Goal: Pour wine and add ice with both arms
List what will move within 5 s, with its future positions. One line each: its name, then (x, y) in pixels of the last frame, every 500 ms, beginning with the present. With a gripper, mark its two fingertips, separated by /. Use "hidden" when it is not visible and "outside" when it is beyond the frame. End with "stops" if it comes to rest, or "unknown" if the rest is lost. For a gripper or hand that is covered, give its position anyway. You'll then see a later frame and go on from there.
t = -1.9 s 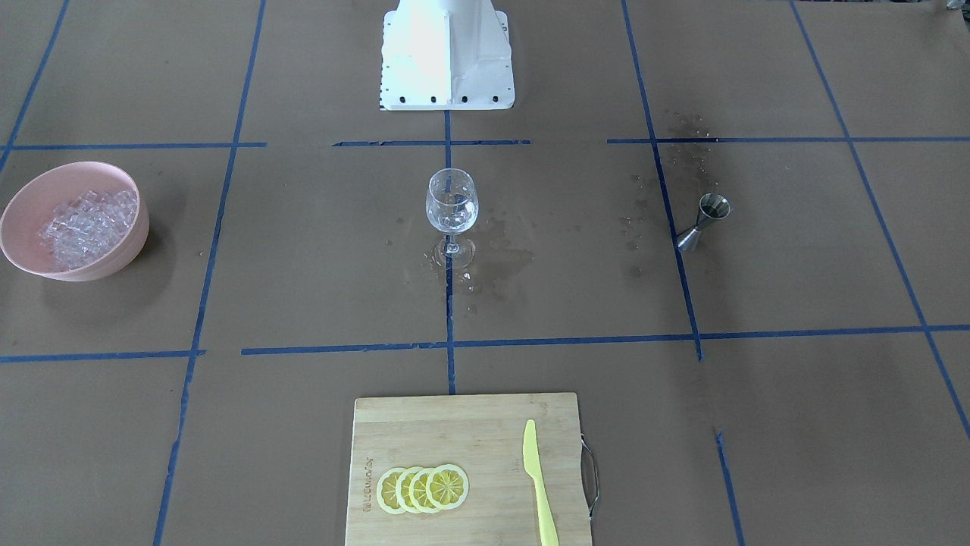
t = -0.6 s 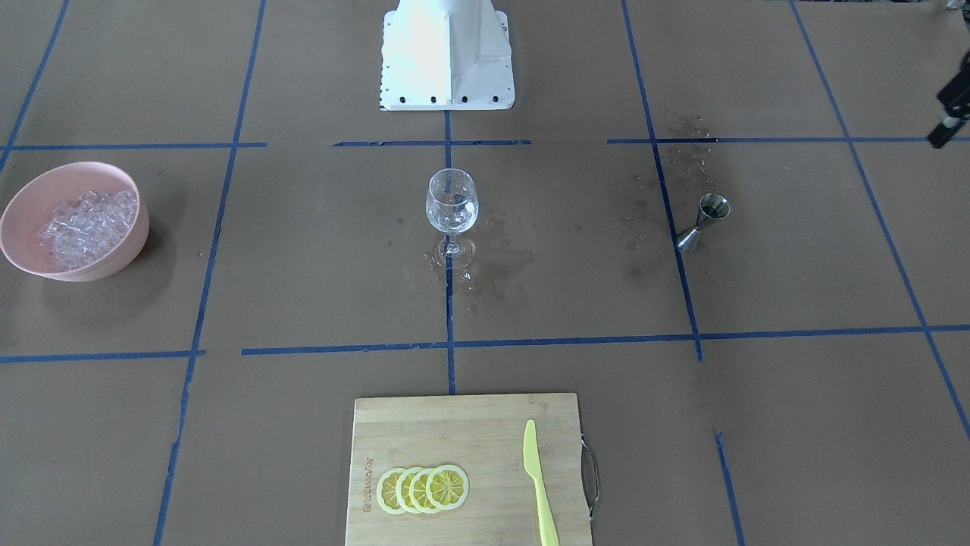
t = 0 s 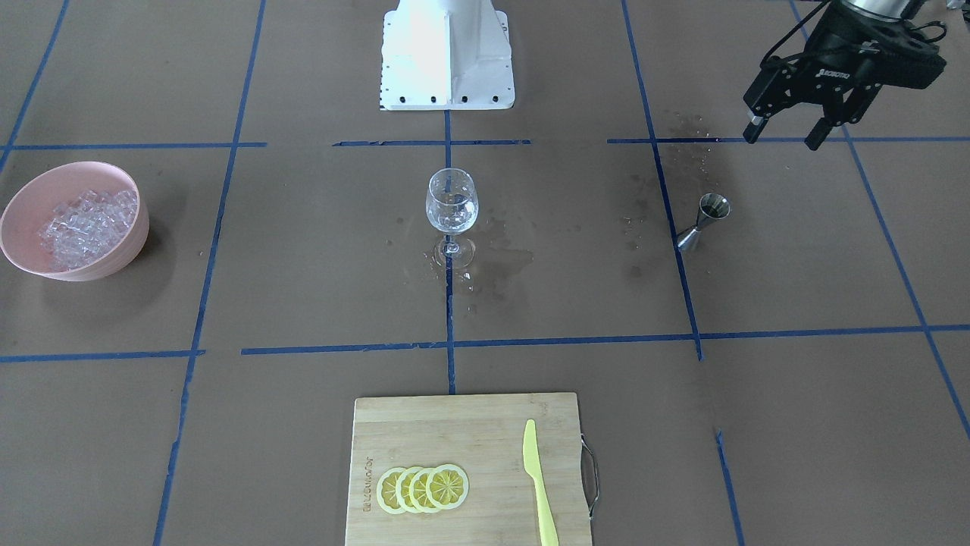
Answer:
robot's left gripper: (810, 146)/(752, 140) (778, 145)/(727, 141) (737, 147)/(688, 150) (728, 163)/(679, 169) (719, 189)/(671, 196) (737, 200)/(690, 206) (737, 206)/(687, 213) (731, 215)/(682, 221) (730, 218)/(682, 225) (720, 227)/(680, 233) (716, 230)/(683, 235)

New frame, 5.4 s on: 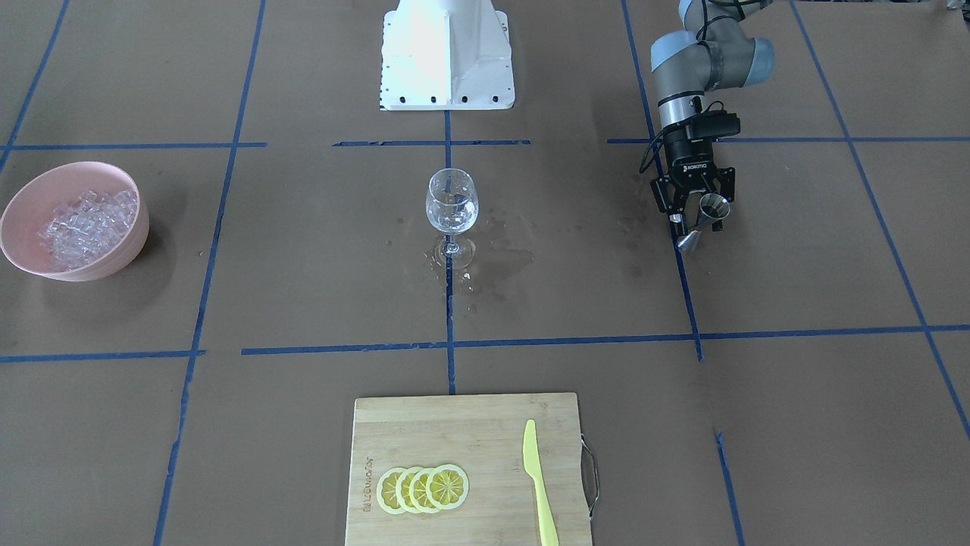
steel jigger: (703, 221) (704, 221) (707, 220) (714, 213) (681, 204) (630, 193) (593, 189) (567, 186) (551, 182) (536, 178) (520, 174)
robot's left gripper: (718, 231)/(685, 236) (716, 233)/(690, 237) (711, 235)/(700, 236) (719, 231)/(708, 232) (693, 222)/(681, 223) (624, 213)/(609, 212) (593, 213)/(579, 212) (571, 208)/(556, 207) (564, 206)/(549, 205) (547, 198)/(533, 198) (533, 196)/(519, 197)

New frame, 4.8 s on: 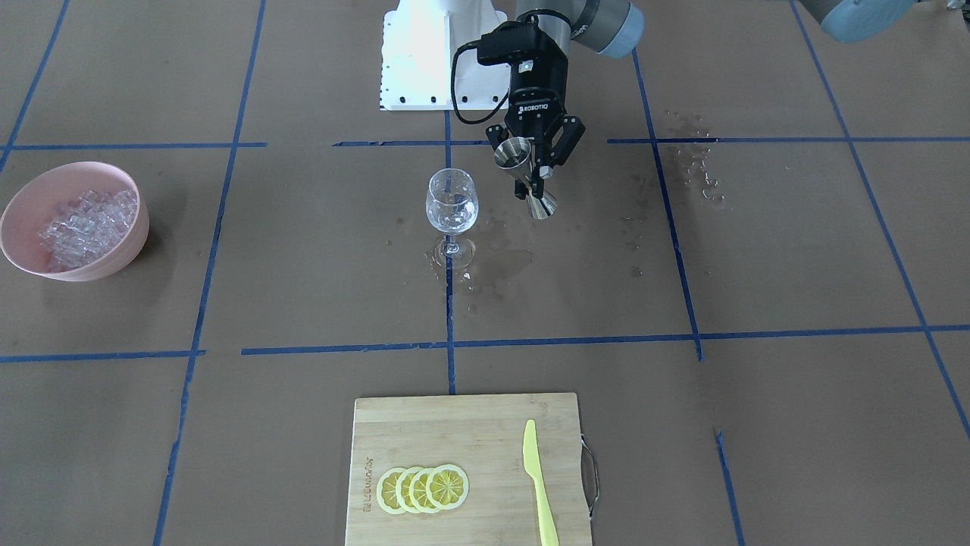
steel jigger: (526, 176) (511, 172) (506, 175) (503, 178) (503, 182) (506, 184) (508, 187) (508, 188) (505, 187) (529, 189) (561, 193)
robot's left gripper: (537, 197)/(523, 198) (522, 192)/(510, 193) (510, 192)/(500, 194) (508, 196)/(499, 198) (511, 199)/(505, 202) (514, 202)/(511, 205) (517, 205)/(514, 208) (511, 201)/(510, 205) (512, 201)/(510, 205) (513, 201)/(508, 205) (542, 206)/(535, 209)
robot's right gripper: outside outside outside stops

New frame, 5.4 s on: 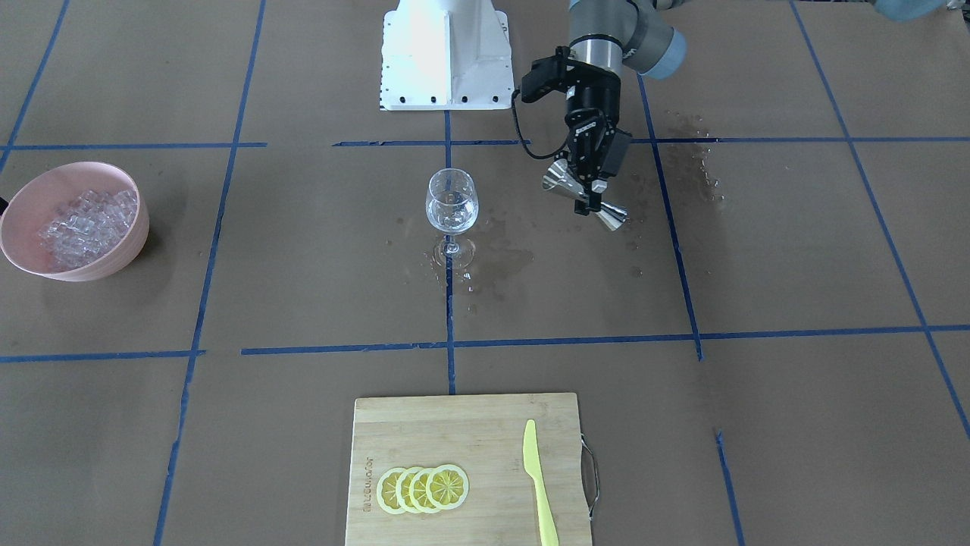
steel jigger: (585, 196) (642, 185) (699, 174) (727, 169) (728, 171) (730, 174) (731, 178) (732, 183) (730, 188) (728, 193) (725, 198)
clear ice cube: (83, 223) (83, 223) (83, 223) (83, 223) (83, 223) (81, 221) (78, 218) (75, 214) (79, 207) (84, 200) (89, 193)
robot's left gripper: (604, 211)/(594, 214) (693, 197)/(681, 199) (734, 185)/(719, 188) (735, 187)/(720, 188) (737, 187)/(722, 189) (738, 189)/(723, 190) (737, 189)/(722, 191) (739, 203)/(724, 203) (736, 213)/(722, 212) (734, 215)/(722, 214) (707, 220)/(695, 220)
robot's right gripper: (3, 213)/outside (43, 218)/outside (93, 217)/(39, 218) (116, 220)/(62, 219) (113, 223)/(64, 222) (102, 226)/(83, 226) (87, 225)/(72, 225) (90, 215)/(75, 216) (100, 202)/(85, 204) (105, 194)/(89, 197) (106, 189)/(90, 191)

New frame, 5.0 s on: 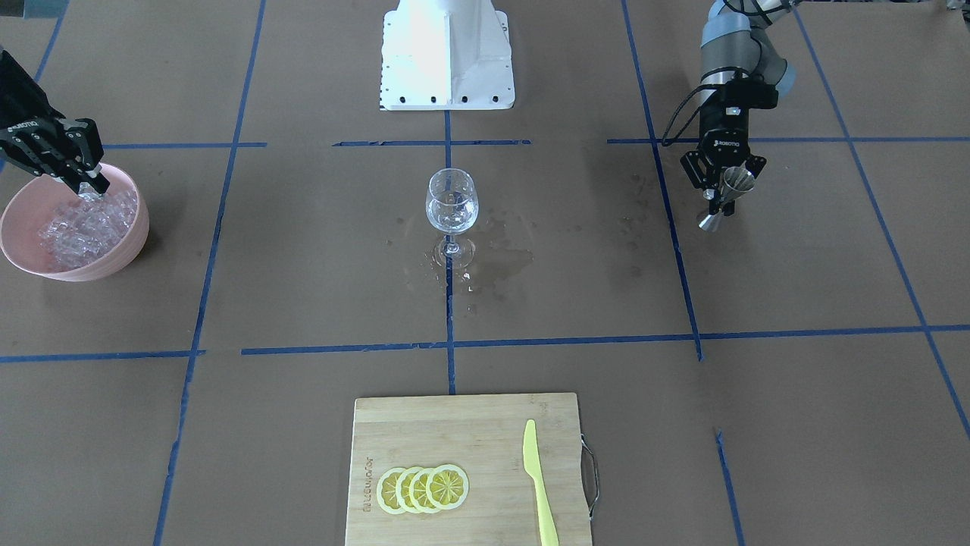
steel jigger: (726, 197) (716, 202) (706, 206) (699, 210) stops
clear ice cube: (89, 193) (89, 192) (89, 190) (89, 190) (90, 189) (100, 185) (153, 177) (207, 170) (261, 162) (324, 165) (384, 167)
robot's left gripper: (708, 220)/(697, 219) (702, 223)/(690, 222) (701, 223)/(689, 222) (701, 224)/(689, 224) (704, 225)/(689, 224) (713, 224)/(680, 222) (721, 218)/(670, 212) (721, 215)/(671, 206) (729, 197)/(680, 184) (725, 164)/(679, 153) (719, 144)/(675, 132)
robot's right gripper: (106, 189)/(90, 192) (107, 188)/(91, 191) (107, 188)/(91, 191) (106, 188)/(90, 191) (107, 188)/(91, 190) (113, 184)/(98, 187) (149, 175)/(135, 179) (203, 169)/(190, 174) (270, 160)/(257, 166) (335, 164)/(321, 170) (412, 159)/(398, 166)

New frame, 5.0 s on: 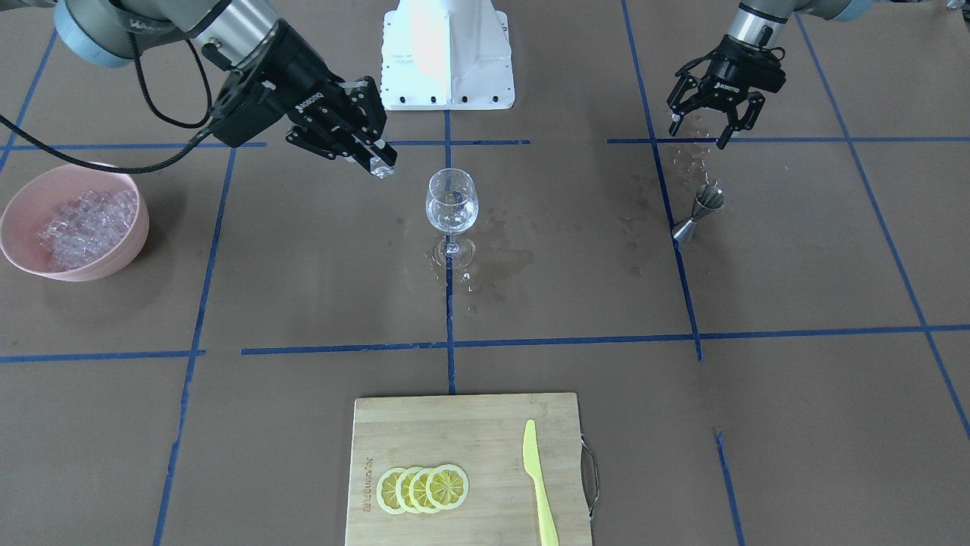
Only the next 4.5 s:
clear ice cube: (380, 167) (419, 168) (445, 175) (449, 194) (452, 205) stops
robot's left gripper: (717, 145)/(674, 133) (733, 138)/(689, 127) (734, 127)/(690, 117) (741, 125)/(696, 114) (768, 121)/(720, 108) (850, 145)/(792, 130) outside/(915, 185) outside outside outside
robot's right gripper: (406, 160)/(391, 168) (446, 157)/(431, 163) (461, 167)/(446, 173) (471, 162)/(441, 174) (454, 144)/(400, 162) (366, 177)/(306, 189) (257, 222)/(189, 233) (88, 256)/(11, 275) outside outside

